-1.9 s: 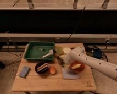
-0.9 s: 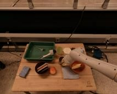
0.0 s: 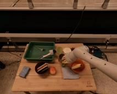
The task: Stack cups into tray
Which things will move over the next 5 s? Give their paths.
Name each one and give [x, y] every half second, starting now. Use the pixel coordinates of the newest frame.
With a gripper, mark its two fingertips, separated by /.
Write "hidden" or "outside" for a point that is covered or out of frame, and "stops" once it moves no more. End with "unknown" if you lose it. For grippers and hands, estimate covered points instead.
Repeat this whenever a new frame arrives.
small metal cup: [62, 58] [63, 52] [67, 48] [69, 47] [69, 49] [70, 57] [68, 60] stops
white cup: [67, 52] [67, 52] [67, 52] [67, 52] [67, 52] [69, 58] [68, 59] stops
robot's right gripper: [62, 63]/[61, 61] [63, 59]/[63, 56] [67, 53]/[66, 51] [69, 52]/[68, 49] [70, 57]/[67, 46] [70, 57]/[67, 46] [70, 58]/[67, 46] [69, 58]/[66, 47] [68, 61]/[66, 49] [66, 61]/[65, 49] [66, 61]/[65, 50]

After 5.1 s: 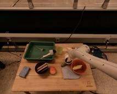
small metal cup: [68, 60] [69, 59] [69, 58] [69, 54] [67, 50] [64, 47] [62, 46] [61, 47] stops
white cup: [68, 59] [68, 58] [69, 58] [68, 53] [67, 50] [64, 47] [62, 47] [61, 48] stops
robot's right gripper: [66, 61]/[65, 50] [67, 58]/[66, 52] [67, 56]/[67, 53] [67, 53]/[66, 50] [65, 49]/[65, 46] [62, 46]/[61, 43] [60, 45]/[59, 42] [59, 46]/[58, 43] [59, 47]/[58, 44] [60, 49]/[56, 43] [61, 50]/[55, 41]

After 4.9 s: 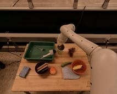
robot's right gripper: [61, 50]/[55, 41] [61, 50]/[55, 41] [62, 48]/[57, 38] [64, 47]/[60, 37] [65, 52]/[62, 42] [64, 55]/[62, 45] [63, 55]/[61, 46] [61, 55]/[59, 46] [59, 56]/[58, 47] [58, 56]/[57, 48] [58, 53]/[57, 51]

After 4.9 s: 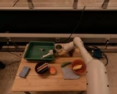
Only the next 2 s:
small metal cup: [59, 48] [60, 46] [60, 42] [56, 41] [51, 40]
white cup: [59, 49] [60, 47] [60, 42] [56, 41] [51, 40]
translucent green cup: [59, 51] [60, 49] [61, 44] [56, 43] [51, 42]
robot's right gripper: [57, 54]/[57, 51] [59, 51]/[59, 50] [59, 47]/[59, 46] [55, 45]/[55, 44] [50, 44]/[50, 44]

